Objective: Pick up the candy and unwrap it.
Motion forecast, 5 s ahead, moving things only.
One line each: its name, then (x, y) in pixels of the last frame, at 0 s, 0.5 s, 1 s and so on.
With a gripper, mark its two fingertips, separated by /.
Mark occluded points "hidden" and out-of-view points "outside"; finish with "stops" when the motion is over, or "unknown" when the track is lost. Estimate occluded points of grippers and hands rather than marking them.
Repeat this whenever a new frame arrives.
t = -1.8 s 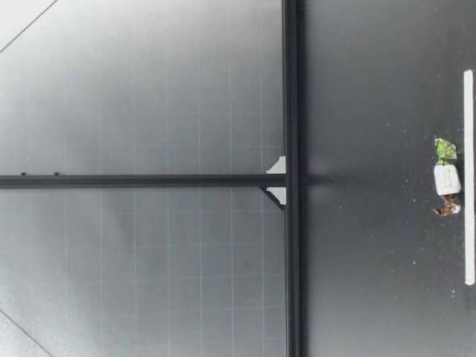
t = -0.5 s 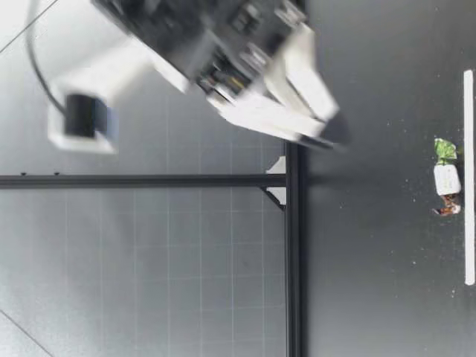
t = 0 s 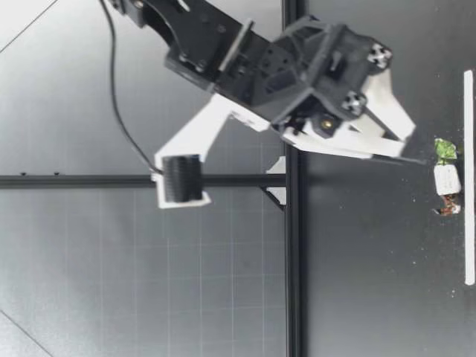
foil-wrapped candy: (447, 177) (447, 177) (379, 183) (311, 189) (264, 195) (218, 201) (197, 202) (192, 200) (187, 197) (181, 192) (172, 193)
robot's left gripper: outside outside outside outside (193, 285)/(206, 310) (189, 243)/(201, 259) (189, 236)/(197, 247) (198, 248)/(199, 248) (188, 255)/(188, 255) (184, 259)/(184, 259) (185, 263)/(185, 263)
robot's right gripper: (413, 151)/(378, 151) (445, 140)/(408, 141) (428, 138)/(425, 138) (294, 150)/(294, 150) (215, 144)/(215, 144) (198, 155)/(198, 155) (194, 159)/(194, 159) (195, 158)/(195, 158) (176, 129)/(176, 129) (174, 123)/(174, 123) (177, 118)/(177, 118)

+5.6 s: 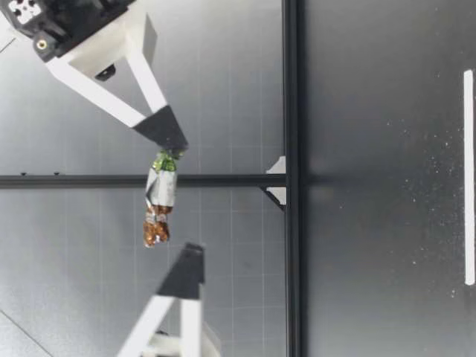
foil-wrapped candy: (161, 195) (170, 195) (171, 196) (173, 196) (177, 196) (177, 193) (177, 193) (176, 194) (181, 195) (181, 195) (158, 192)
robot's left gripper: (199, 257)/(199, 268) (180, 235)/(178, 243) (163, 239)/(163, 240) (179, 244)/(179, 245) (177, 243)/(177, 243) (179, 239)/(179, 239) (179, 239)/(179, 239) (187, 245)/(187, 245) (211, 236)/(213, 254) (205, 206)/(195, 211) (236, 209)/(232, 204)
robot's right gripper: (157, 136)/(157, 136) (164, 142)/(164, 142) (168, 140)/(168, 140) (161, 139)/(170, 144) (117, 160)/(131, 166) (130, 178)/(141, 178) (144, 176)/(146, 176) (135, 174)/(135, 174) (133, 175)/(133, 175) (144, 178)/(144, 178) (112, 170)/(112, 170)

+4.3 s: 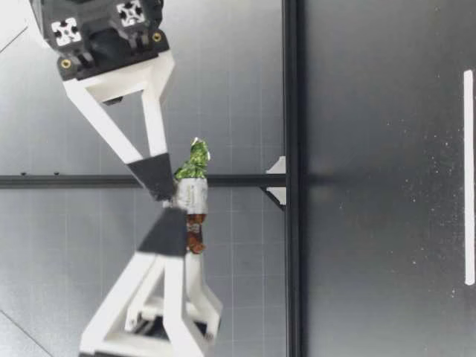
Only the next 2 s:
foil-wrapped candy: (190, 196) (167, 193) (173, 189) (188, 185) (165, 186)
robot's left gripper: (196, 220)/(185, 229) (206, 202)/(197, 201) (239, 208)/(240, 209) (199, 202)/(194, 206) (245, 196)/(246, 191)
robot's right gripper: (145, 178)/(145, 178) (137, 176)/(137, 176) (124, 163)/(124, 163) (147, 167)/(147, 167) (126, 158)/(126, 158)

